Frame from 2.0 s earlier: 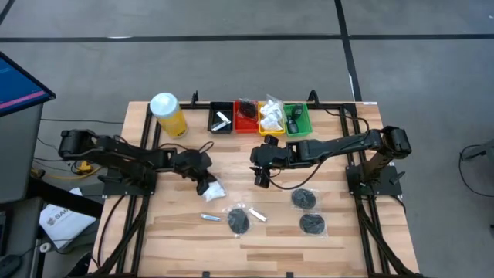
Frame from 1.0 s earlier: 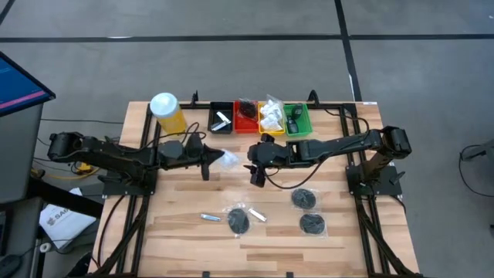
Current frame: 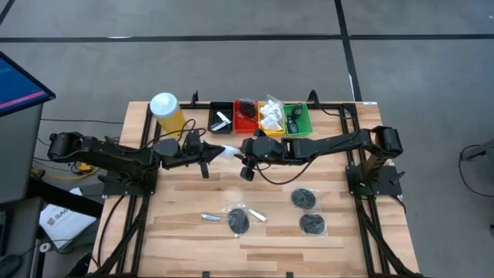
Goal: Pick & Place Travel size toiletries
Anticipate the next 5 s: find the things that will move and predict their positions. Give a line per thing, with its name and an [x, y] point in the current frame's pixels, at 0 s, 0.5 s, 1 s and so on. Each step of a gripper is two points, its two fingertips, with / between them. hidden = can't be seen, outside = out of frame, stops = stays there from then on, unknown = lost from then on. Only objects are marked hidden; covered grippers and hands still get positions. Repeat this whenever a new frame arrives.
white item in clear packet: [228, 152] [230, 150] [238, 143] [251, 133] [262, 124] [268, 119] stops
robot's right gripper: [235, 156]/[236, 151] [236, 153]/[236, 152] [244, 145]/[244, 144] [258, 137]/[258, 136] [267, 130]/[267, 130] [275, 124]/[275, 124] [277, 122]/[277, 122] [278, 121]/[278, 120] [279, 120]/[279, 120] [277, 124]/[278, 123] [275, 123]/[276, 122]

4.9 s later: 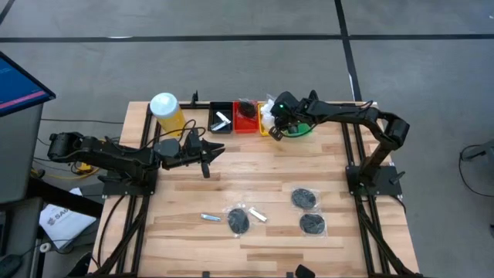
robot's right gripper: [275, 123]/[276, 122] [275, 123]/[279, 117] [274, 116]/[280, 109] [276, 113]/[280, 106] [268, 144]/[271, 138] [263, 182]/[263, 177] [265, 203]/[266, 197] [263, 217]/[265, 211] [259, 221]/[261, 216] [260, 219]/[262, 214] [261, 217]/[262, 215]

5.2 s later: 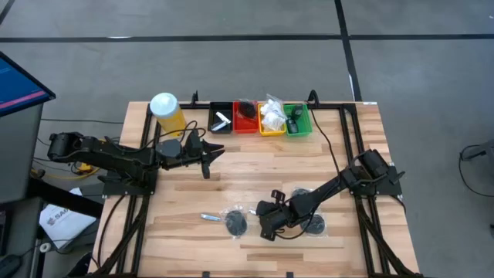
wrapped silver nail clipper: [257, 214] [254, 198] [248, 178] [241, 164] [235, 161] [232, 158] stops
robot's left gripper: [224, 146]/[225, 150] [224, 146]/[225, 150] [225, 147]/[226, 150] [227, 154]/[227, 158] [227, 153]/[227, 164] [226, 153]/[225, 164] [232, 153]/[231, 164] [238, 155]/[237, 166] [242, 162]/[241, 167] stops
robot's right gripper: [262, 216]/[263, 214] [260, 201]/[260, 199] [252, 178]/[253, 176] [245, 167]/[246, 164] [239, 165]/[240, 162] [236, 162]/[237, 159] [236, 162]/[237, 159] [236, 163]/[236, 161] [236, 164]/[237, 161] [236, 165]/[237, 161] [238, 167]/[240, 156]

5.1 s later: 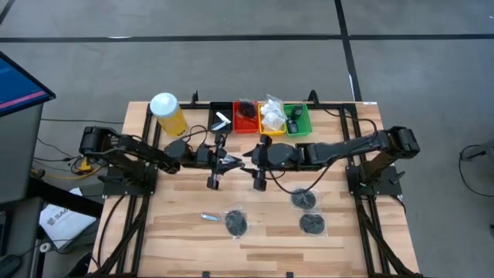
wrapped silver nail clipper: [231, 160] [227, 140] [224, 120] [223, 119] [221, 119] [221, 120] hidden hidden [221, 121] stops
robot's left gripper: [242, 162]/[242, 165] [243, 143]/[244, 146] [240, 127]/[241, 128] [227, 112]/[228, 113] [223, 111]/[225, 112] [224, 113]/[225, 114] [223, 113]/[226, 114] [228, 117]/[231, 120] [241, 146]/[243, 150] [237, 177]/[238, 181] [224, 206]/[223, 210]
robot's right gripper: [240, 167]/[242, 155] [254, 166]/[257, 156] [254, 168]/[256, 159] [254, 168]/[256, 160] [254, 168]/[256, 160] [254, 168]/[256, 160] [253, 168]/[256, 160] [253, 169]/[255, 162] stops

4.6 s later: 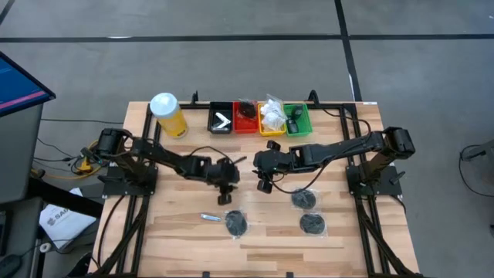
wrapped bluish silver nail clipper: [211, 218] [211, 218] hidden hidden hidden hidden hidden hidden [217, 127] [218, 121] [221, 115]
robot's left gripper: [237, 183]/[237, 187] [221, 210]/[220, 215] [214, 218]/[214, 223] [208, 217]/[206, 226] [203, 214]/[201, 221] [202, 216]/[201, 218] [211, 196]/[210, 198] [213, 165]/[214, 168] [212, 136]/[214, 137] [215, 122]/[217, 124] [218, 119]/[220, 120]

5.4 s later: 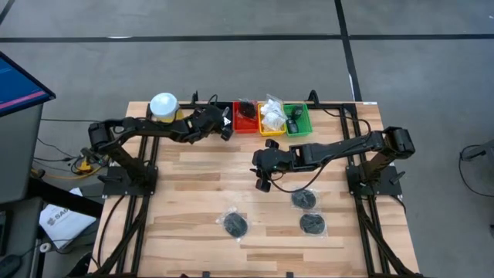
robot's left gripper: [221, 117]/[223, 119] [220, 116]/[222, 118] [220, 115]/[221, 116] [219, 114]/[223, 116] [231, 126]/[234, 130] [240, 152]/[242, 157] [237, 186]/[237, 192] [234, 199]/[235, 205] [232, 206]/[232, 211] [228, 206]/[229, 211] [230, 211]/[230, 216]

